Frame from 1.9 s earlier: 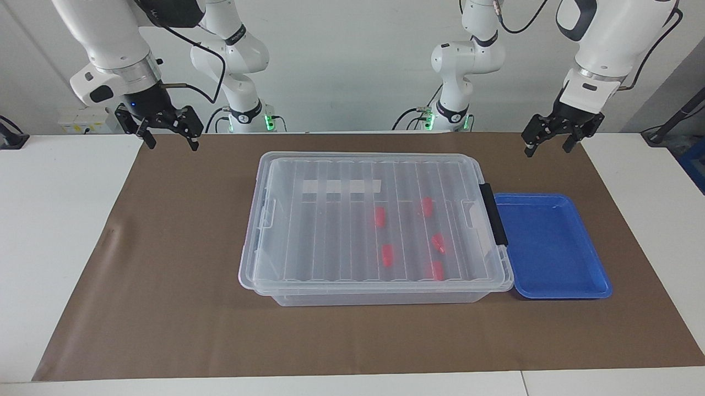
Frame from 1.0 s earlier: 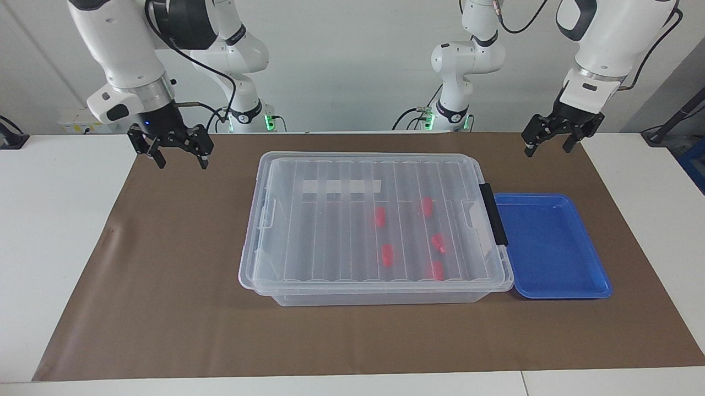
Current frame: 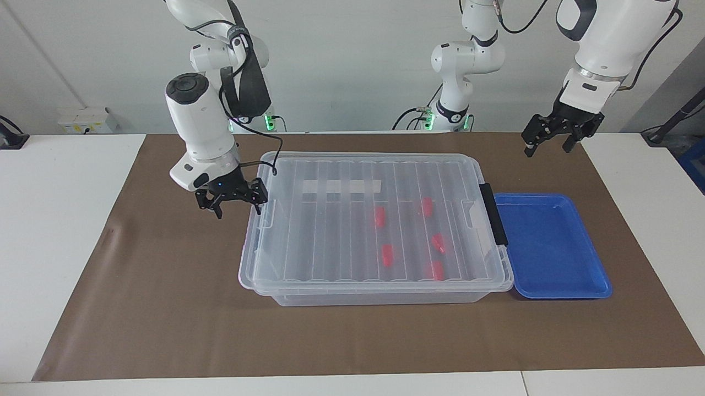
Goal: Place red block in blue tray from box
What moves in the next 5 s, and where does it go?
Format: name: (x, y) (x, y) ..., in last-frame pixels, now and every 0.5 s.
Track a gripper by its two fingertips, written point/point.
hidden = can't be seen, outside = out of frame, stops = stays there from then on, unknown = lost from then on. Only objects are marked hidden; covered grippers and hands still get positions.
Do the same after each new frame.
clear plastic box lid: (371, 218) (370, 218) (363, 218) (352, 218) (342, 218) (333, 218) (323, 218) (313, 218) (304, 218) (296, 218) (288, 218)
robot's left gripper: (531, 154)/(567, 149) (531, 154)/(567, 149) (531, 154)/(567, 149) (531, 154)/(567, 149) (531, 153)/(567, 149) (531, 153)/(566, 149) (527, 154)/(562, 149) (508, 172)/(537, 161) (463, 206)/(489, 193) (454, 221)/(479, 207) (444, 228)/(468, 214)
robot's right gripper: (222, 216)/(258, 212) (221, 217)/(256, 214) (215, 217)/(250, 215) (202, 218)/(238, 218) (192, 218)/(228, 219) (181, 219)/(217, 220) (172, 218)/(208, 220) (163, 218)/(199, 220) (156, 217)/(191, 220) (146, 216)/(182, 219) (139, 215)/(174, 219)

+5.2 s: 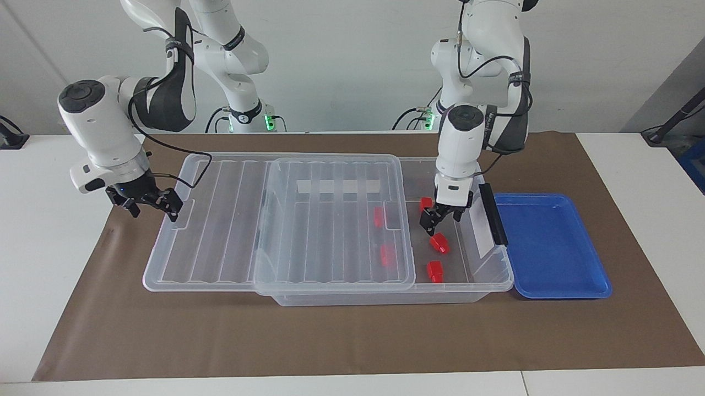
red block: (438, 243) (438, 243) (438, 243) (438, 243) (439, 243) (444, 241) (454, 228) (471, 213) (498, 202) (549, 191) (573, 198)
robot's left gripper: (431, 234)/(455, 221) (422, 244)/(448, 233) (421, 246)/(447, 237) (425, 249)/(452, 240) (432, 249)/(443, 245) (437, 246)/(447, 242) (445, 232)/(455, 226) (457, 216)/(466, 209) (490, 203)/(500, 196) (540, 189)/(553, 186) (568, 190)/(582, 190)
robot's right gripper: (138, 214)/(173, 219) (133, 200)/(170, 205) (126, 153)/(166, 159) (146, 154)/(185, 158) (151, 154)/(190, 158) (151, 154)/(190, 158) (151, 154)/(190, 158) (154, 154)/(193, 158) (154, 154)/(193, 158) (145, 155)/(185, 158) (114, 182)/(138, 180)

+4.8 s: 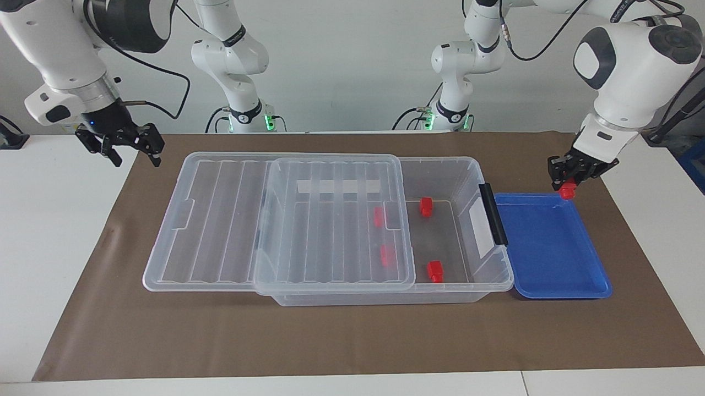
clear plastic box lid: (285, 218) (285, 218) (285, 218) (288, 218) (305, 218) (323, 218) (339, 218) (352, 218) (361, 218) (362, 218) (368, 218)
red block: (567, 189) (579, 209) (565, 225) (551, 236) (548, 242) (546, 246) stops
robot's left gripper: (558, 187)/(572, 186) (571, 209)/(583, 207) (555, 226)/(567, 225) (542, 240)/(553, 239) (538, 244)/(549, 242) (540, 247)/(550, 246) (538, 248)/(549, 247) (538, 247)/(567, 243) (549, 226)/(580, 222) (554, 187)/(590, 185) (532, 164)/(569, 163)
robot's right gripper: (119, 163)/(157, 163) (123, 212)/(127, 212) (141, 233)/(141, 232) (161, 236)/(162, 236) (176, 236)/(176, 236) (197, 236)/(198, 236) (213, 237)/(213, 236) (227, 235)/(227, 235) (236, 234)/(237, 234) (237, 235)/(238, 235) (244, 234)/(244, 234)

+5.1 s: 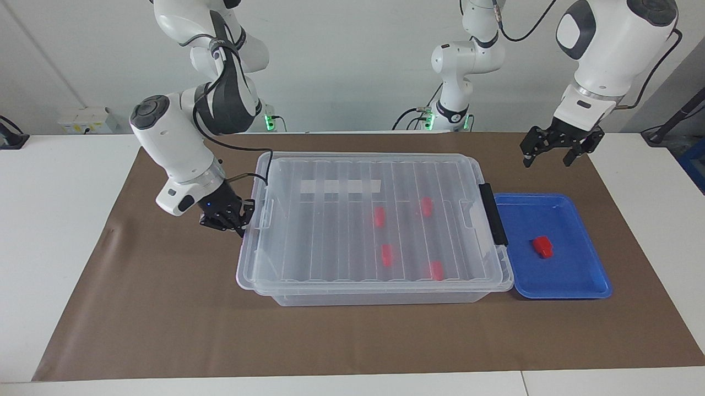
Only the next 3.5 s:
robot's right gripper: (244, 234)/(244, 234) (237, 235)/(239, 235) (184, 201)/(215, 201) (157, 143)/(197, 146) stops

